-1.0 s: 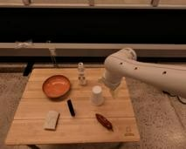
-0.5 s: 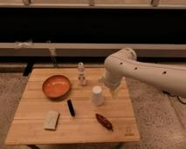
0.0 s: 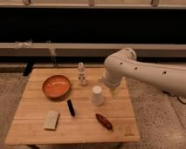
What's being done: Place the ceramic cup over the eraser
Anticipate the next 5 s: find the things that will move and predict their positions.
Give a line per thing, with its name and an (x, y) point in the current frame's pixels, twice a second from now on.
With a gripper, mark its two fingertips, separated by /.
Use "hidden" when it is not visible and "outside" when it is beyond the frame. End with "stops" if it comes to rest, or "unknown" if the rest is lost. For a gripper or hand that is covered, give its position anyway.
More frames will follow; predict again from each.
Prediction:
white ceramic cup: (97, 96) (97, 96) (97, 96) (97, 96) (97, 96) (97, 96) (97, 96) (97, 96) (97, 96) (96, 95) (93, 93)
robot's right gripper: (113, 98)/(96, 84) (113, 98)/(96, 84) (113, 98)/(96, 84) (109, 97)/(92, 85) (105, 96)/(88, 86) (104, 96)/(88, 87) (104, 97)/(88, 89) (104, 98)/(88, 90) (98, 96)/(93, 94) (96, 93)/(95, 93) (92, 92)/(91, 91)

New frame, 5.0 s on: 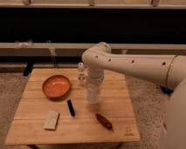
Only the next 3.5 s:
white ceramic cup: (93, 93) (84, 98) (78, 101) (74, 102) (71, 103) (71, 105) (71, 109) (69, 111)
robot's right gripper: (92, 92)/(91, 91) (85, 96)/(83, 96) (79, 100)/(78, 99) (74, 100)/(73, 100) (73, 102)/(67, 102) (78, 104)/(60, 105) (80, 103)/(58, 105) (83, 101)/(61, 102)

